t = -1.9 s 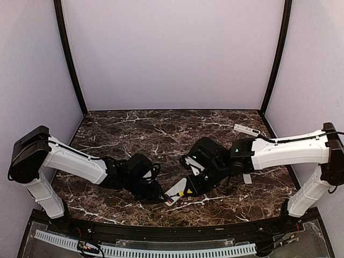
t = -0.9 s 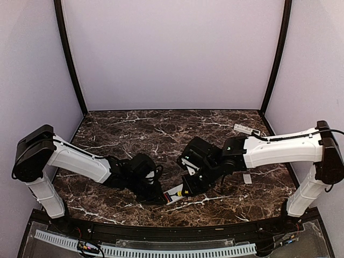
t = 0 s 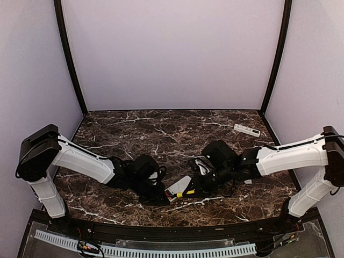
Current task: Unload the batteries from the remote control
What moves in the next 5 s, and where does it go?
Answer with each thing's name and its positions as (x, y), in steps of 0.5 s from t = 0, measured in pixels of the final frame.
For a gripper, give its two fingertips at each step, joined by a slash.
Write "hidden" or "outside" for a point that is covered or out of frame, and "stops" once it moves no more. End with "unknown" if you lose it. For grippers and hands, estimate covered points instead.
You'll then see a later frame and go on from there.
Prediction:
yellow-handled screwdriver: (183, 194) (191, 176) (204, 161) (205, 161) (204, 162) (203, 163) (203, 164) (205, 171) (206, 170) (208, 170) (210, 168)
robot's left gripper: (166, 202)/(168, 202) (153, 190)/(165, 189) (155, 189)/(173, 194) (153, 191)/(171, 198) (156, 191)/(174, 199) (152, 189)/(169, 197) (153, 179)/(167, 182) (159, 183)/(172, 181) (165, 188)/(178, 184) (172, 186)/(184, 182) (178, 180)/(194, 181)
robot's right gripper: (184, 196)/(186, 196) (193, 174)/(196, 174) (205, 163)/(207, 163) (205, 162)/(208, 162) (205, 164)/(207, 164) (204, 165)/(207, 165) (204, 166)/(206, 166) (206, 172)/(209, 173) (208, 172)/(210, 172) (210, 172)/(212, 172) (212, 170)/(214, 171)

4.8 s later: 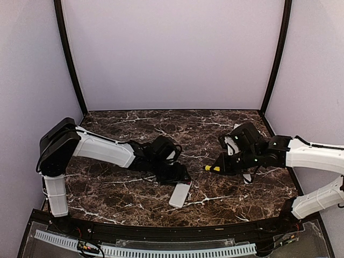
white remote control with open battery compartment: (181, 193) (181, 193) (181, 193) (181, 193) (181, 193) (178, 188) (167, 159) (163, 162) (163, 164) (164, 166) (164, 167)
yellow-handled screwdriver: (210, 168) (210, 168) (210, 168) (211, 168) (212, 167) (213, 165) (218, 156) (204, 168) (201, 168) (198, 167) (196, 168)
robot's left gripper: (177, 182)/(190, 180) (169, 187)/(188, 194) (168, 190)/(187, 198) (169, 192)/(186, 201) (173, 193)/(185, 201) (171, 191)/(182, 199) (156, 153)/(165, 165) (154, 156)/(159, 170) (155, 158)/(161, 172) (155, 159)/(161, 174) (156, 161)/(161, 175)
robot's right gripper: (211, 170)/(214, 170) (212, 170)/(214, 170) (212, 169)/(215, 170) (213, 169)/(215, 169) (214, 168)/(216, 169) (215, 166)/(217, 166) (220, 157)/(222, 158) (204, 170)/(207, 170) (200, 168)/(203, 169) (199, 169)/(201, 170) (197, 171)/(200, 172)

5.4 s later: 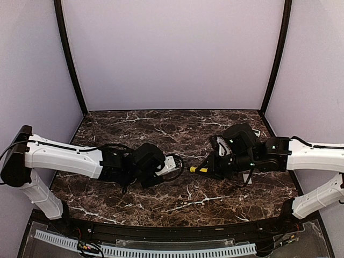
white remote control with open battery compartment: (165, 168) (166, 170) (168, 173) (170, 179) (172, 186) (173, 189) stops
yellow-handled screwdriver: (195, 169) (195, 170) (195, 171) (196, 174) (197, 180) (196, 183) (195, 185) (195, 186) (194, 187) (195, 188) (198, 189)
robot's left gripper: (156, 161)/(161, 176) (156, 162)/(162, 176) (157, 164)/(163, 178) (161, 172)/(167, 185) (163, 180)/(168, 193) stops
robot's right gripper: (197, 171)/(199, 172) (196, 171)/(199, 173) (197, 172)/(199, 174) (202, 174)/(204, 176) (199, 182)/(202, 183) (197, 184)/(200, 186) (197, 187)/(200, 189) (197, 187)/(199, 189) stops

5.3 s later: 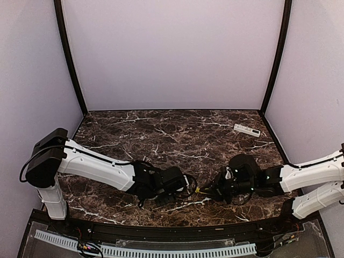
white remote control with open battery compartment: (174, 191) (176, 193) (177, 203) (178, 214) (178, 217) stops
yellow-handled screwdriver: (199, 190) (205, 184) (211, 186) (218, 190) (215, 198) (213, 201) (213, 203) (213, 205) (211, 206) (208, 206) (207, 206)
robot's left gripper: (165, 184)/(170, 197) (169, 187)/(174, 200) (169, 193)/(173, 206) (173, 206)/(173, 220) (174, 209)/(173, 223) stops
robot's right gripper: (201, 190)/(203, 192) (205, 183)/(206, 185) (215, 174)/(217, 176) (220, 190)/(222, 189) (217, 203)/(219, 202) (215, 204)/(217, 203) (215, 205)/(217, 204) (215, 206)/(217, 205) (214, 206)/(216, 204) (211, 207)/(213, 205) (211, 207)/(213, 204)

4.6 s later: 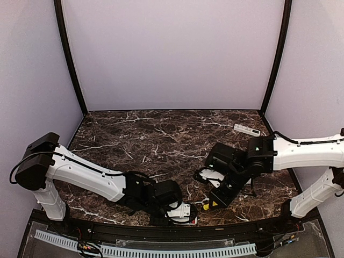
white remote control with open battery compartment: (178, 219) (178, 219) (178, 219) (177, 219) (178, 218) (179, 211) (178, 204) stops
yellow-handled screwdriver: (207, 206) (207, 206) (207, 206) (207, 206) (206, 200) (208, 192) (206, 192) (204, 192) (204, 191) (204, 192) (206, 194)
robot's left gripper: (174, 210)/(172, 225) (174, 210)/(172, 225) (173, 210)/(172, 225) (173, 210)/(172, 225) (174, 208)/(173, 223) (171, 199)/(173, 212) (170, 196)/(173, 209) stops
robot's right gripper: (211, 207)/(213, 205) (211, 207)/(213, 205) (210, 209)/(212, 206) (209, 209)/(212, 207) (208, 201)/(210, 201) (213, 193)/(216, 192) (208, 194)/(211, 193) (205, 193)/(208, 193) (204, 194)/(207, 193) (202, 195)/(205, 194) (207, 196)/(209, 196)

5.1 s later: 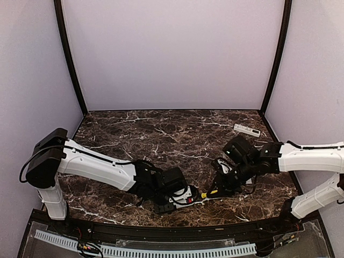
white remote control with open battery compartment: (177, 203) (178, 203) (178, 201) (177, 199) (177, 197) stops
yellow-handled screwdriver: (206, 195) (208, 189) (213, 181) (214, 177) (212, 177) (208, 186) (203, 194) (201, 196) (199, 198) stops
robot's left gripper: (169, 197)/(172, 210) (170, 196)/(173, 209) (167, 187)/(174, 207) (157, 190)/(170, 209) (146, 184)/(163, 199) (151, 170)/(170, 180) (155, 176)/(172, 178) (163, 188)/(174, 187) (165, 189)/(175, 188) stops
robot's right gripper: (208, 196)/(210, 197) (208, 188)/(210, 189) (216, 181)/(218, 181) (215, 179)/(218, 179) (214, 177)/(217, 178) (212, 185)/(214, 185) (205, 195)/(208, 195) (202, 198)/(204, 197) stops

